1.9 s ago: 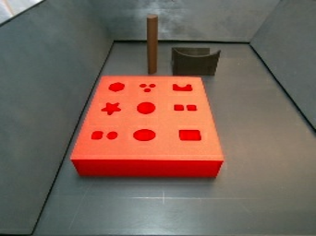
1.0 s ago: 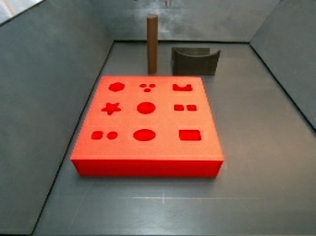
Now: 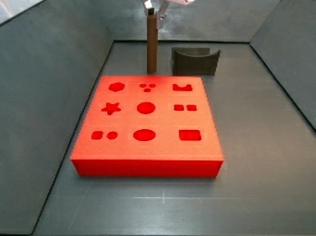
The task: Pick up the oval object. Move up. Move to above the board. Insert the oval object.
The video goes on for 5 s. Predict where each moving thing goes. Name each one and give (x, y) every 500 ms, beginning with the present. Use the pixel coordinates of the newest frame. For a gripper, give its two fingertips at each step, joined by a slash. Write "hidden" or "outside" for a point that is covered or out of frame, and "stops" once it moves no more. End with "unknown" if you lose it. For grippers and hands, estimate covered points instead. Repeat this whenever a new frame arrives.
brown oval peg: (152, 44) (151, 44) (152, 45) (152, 35) (147, 21) (132, 9) (120, 5) (119, 7) (125, 10) (130, 14) (133, 19)
gripper: (163, 31)/(149, 26) (162, 29)/(150, 26) (163, 29)/(151, 26) (162, 21)/(150, 17) outside outside outside outside outside outside outside

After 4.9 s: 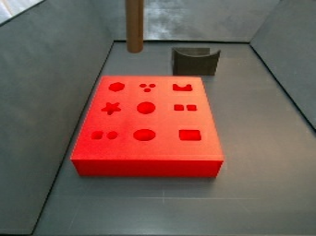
brown oval peg: (134, 17) (128, 24) (125, 29) (129, 43) (133, 57) (138, 67) (144, 75) (148, 83) (146, 94) (144, 106) (143, 116)
gripper: outside outside outside outside (147, 28)/(140, 18) (149, 47)/(148, 35) (162, 56)/(160, 43) (156, 64)/(155, 50) (153, 76)/(152, 62) (152, 93)/(151, 77) (151, 109)/(150, 93)

